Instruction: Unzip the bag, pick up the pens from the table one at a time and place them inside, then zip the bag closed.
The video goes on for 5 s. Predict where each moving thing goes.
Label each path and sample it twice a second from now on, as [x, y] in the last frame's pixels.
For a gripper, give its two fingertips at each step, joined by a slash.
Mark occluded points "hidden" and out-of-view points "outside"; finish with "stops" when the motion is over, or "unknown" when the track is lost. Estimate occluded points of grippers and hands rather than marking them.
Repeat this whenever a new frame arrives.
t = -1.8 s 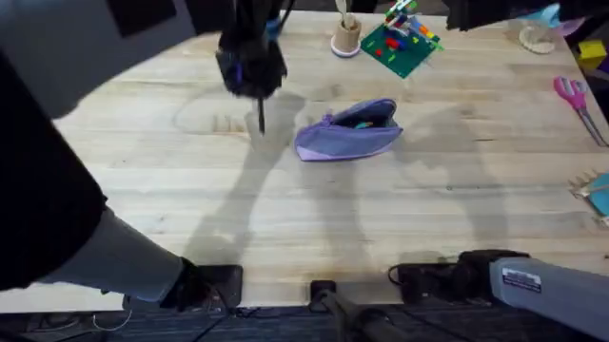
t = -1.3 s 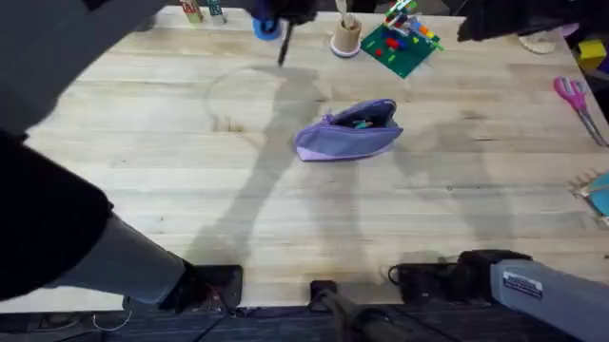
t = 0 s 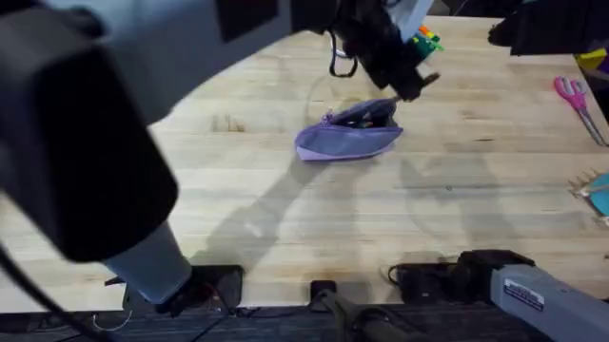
black pen: [410, 90] hidden hidden hidden [364, 122] stops
robot's left gripper: [415, 89]/[415, 89] [373, 119]/[373, 119] [351, 107]/[367, 125] [350, 102]/[377, 130] [321, 52]/[355, 81] [282, 46]/[312, 74] [246, 71]/[267, 100] [247, 81]/[259, 121] [250, 87]/[261, 125] stops
robot's right gripper: [498, 31]/[565, 13] [498, 30]/[565, 12] [500, 25]/[567, 8] [500, 25]/[567, 8] [501, 19]/[570, 1] [484, 22]/[547, 3] [387, 49]/[434, 21] [363, 31]/[411, 13] [350, 40]/[396, 28] [349, 35]/[397, 32] [312, 59]/[361, 54]

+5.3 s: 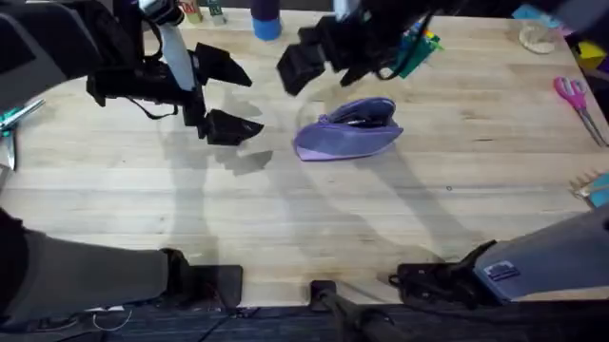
robot's left gripper: [252, 83]/[262, 122] [252, 83]/[262, 122] [252, 83]/[262, 122] [252, 83]/[262, 122] [252, 83]/[262, 122] [252, 83]/[262, 122] [257, 85]/[267, 122] [290, 96]/[292, 135] [313, 108]/[311, 145] [318, 116]/[317, 136] [319, 121]/[319, 122]
robot's right gripper: [297, 89]/[343, 80] [296, 106]/[338, 96] [300, 118]/[338, 109] [314, 126]/[338, 119] [319, 124]/[319, 124] [320, 116]/[320, 116] [325, 107]/[325, 107] [326, 106]/[326, 106] [326, 106]/[326, 106] stops

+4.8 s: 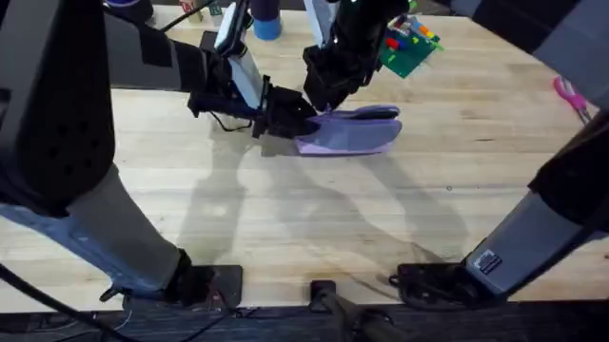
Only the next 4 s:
robot's left gripper: [319, 122]/[319, 122] [320, 121]/[320, 121] [323, 122]/[323, 123] [323, 123]/[323, 124] [323, 123]/[323, 123] [324, 125]/[324, 125] [321, 124]/[321, 124] [322, 105]/[320, 140] [312, 101]/[314, 137]
robot's right gripper: [327, 105]/[327, 105] [350, 99]/[350, 99] [378, 109]/[378, 109] [402, 109]/[403, 109] [408, 100]/[408, 100] [403, 119]/[404, 119] [414, 89]/[456, 92] [401, 94]/[446, 84] [402, 94]/[447, 84]

